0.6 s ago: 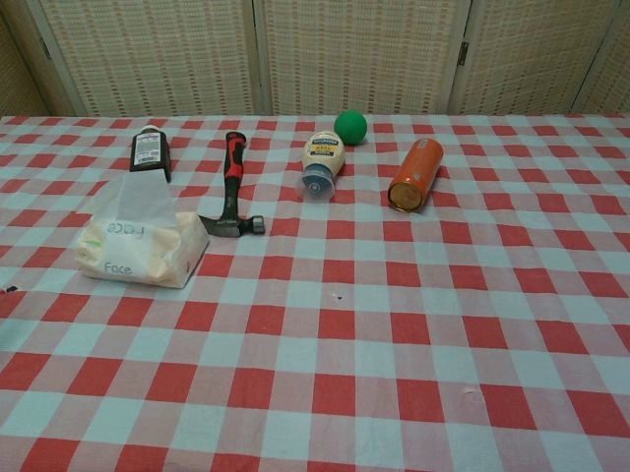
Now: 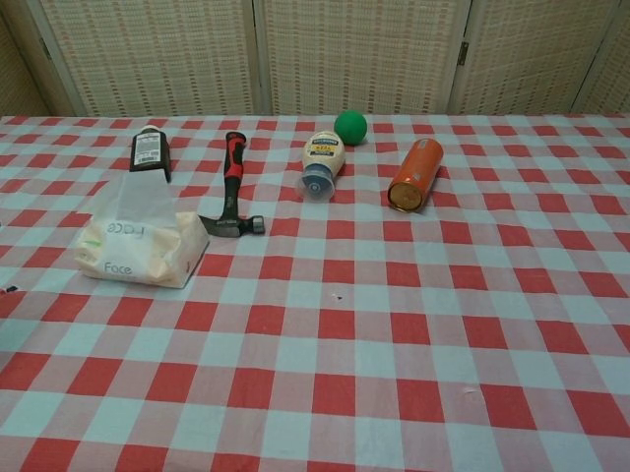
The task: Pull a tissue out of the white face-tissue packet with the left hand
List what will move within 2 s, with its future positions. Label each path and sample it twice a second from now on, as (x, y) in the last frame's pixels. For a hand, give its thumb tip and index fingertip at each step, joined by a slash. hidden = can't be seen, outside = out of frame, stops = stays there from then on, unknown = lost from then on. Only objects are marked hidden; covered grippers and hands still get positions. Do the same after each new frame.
white tissue: (135, 208) (135, 208) (136, 206) (66, 210) (9, 280)
left robot hand: outside (92, 222)/(130, 147) (107, 207)/(117, 167) outside outside

